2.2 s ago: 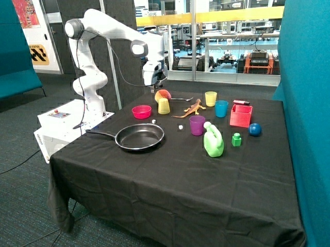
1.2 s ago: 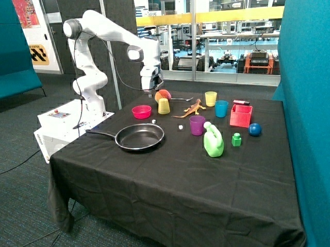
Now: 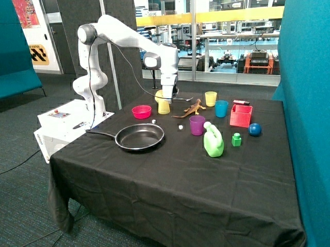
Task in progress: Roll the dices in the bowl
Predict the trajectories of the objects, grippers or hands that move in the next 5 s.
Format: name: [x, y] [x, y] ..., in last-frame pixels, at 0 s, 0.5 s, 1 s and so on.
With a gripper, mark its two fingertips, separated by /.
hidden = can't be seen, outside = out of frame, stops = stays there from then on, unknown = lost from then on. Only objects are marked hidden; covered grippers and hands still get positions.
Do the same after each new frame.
gripper: [170, 103]/[170, 102] [175, 107]/[175, 106] [177, 113]/[177, 110] [179, 117]/[178, 112] [179, 122]/[179, 117] [179, 126]/[179, 122] [179, 127]/[180, 124] stops

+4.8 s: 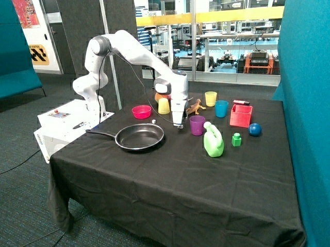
small white die: [180, 127] [180, 127] [180, 127] [180, 127] [180, 127] [180, 127] [181, 126] [180, 120] [176, 109] [167, 97] [158, 88]
gripper: [179, 127]/[180, 124] [181, 128]/[182, 125] [181, 128]/[182, 126] [181, 128]/[181, 126] [180, 127]/[180, 126] [181, 126]/[181, 125] [182, 126]/[182, 124] [181, 120]/[181, 119] [177, 109]/[177, 108] [168, 96]/[168, 95] [158, 89]/[158, 88]

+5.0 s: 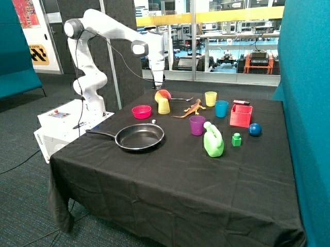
small white die: [158, 88] [152, 87] [148, 86] [147, 86] hidden hidden hidden hidden hidden hidden hidden
gripper: [159, 89]/[158, 88] [151, 88]/[150, 87] [148, 87]/[148, 86] [147, 87]/[147, 86] [147, 87]/[147, 86] [147, 88]/[146, 86] [149, 92]/[150, 89] [152, 97]/[154, 94] [150, 102]/[153, 100] [150, 106]/[154, 104] [151, 112]/[155, 109]

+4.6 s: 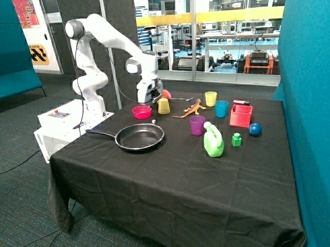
small white die: [154, 121] [154, 121] [154, 121] [154, 121] [154, 121] [154, 121] [154, 121] [153, 120] [154, 113] [158, 100] [157, 92]
gripper: [150, 108]/[155, 105] [151, 114]/[155, 111] [151, 118]/[155, 115] [152, 121]/[156, 118] [153, 123]/[157, 120] [153, 124]/[156, 121] [154, 123]/[155, 122] [153, 123]/[155, 122] [154, 115]/[155, 114] [158, 101]/[159, 100] [159, 92]/[160, 91]

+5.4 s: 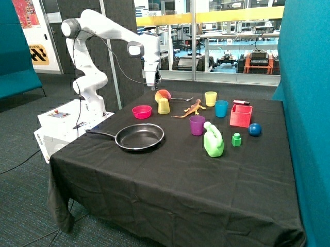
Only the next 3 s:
small white die: [154, 89] [147, 89] [145, 90] [145, 91] hidden hidden hidden
gripper: [154, 90]/[155, 89] [148, 90]/[149, 90] [146, 91]/[147, 90] [146, 93]/[147, 90] [145, 94]/[147, 91] [145, 95]/[148, 90] [147, 92]/[149, 89]

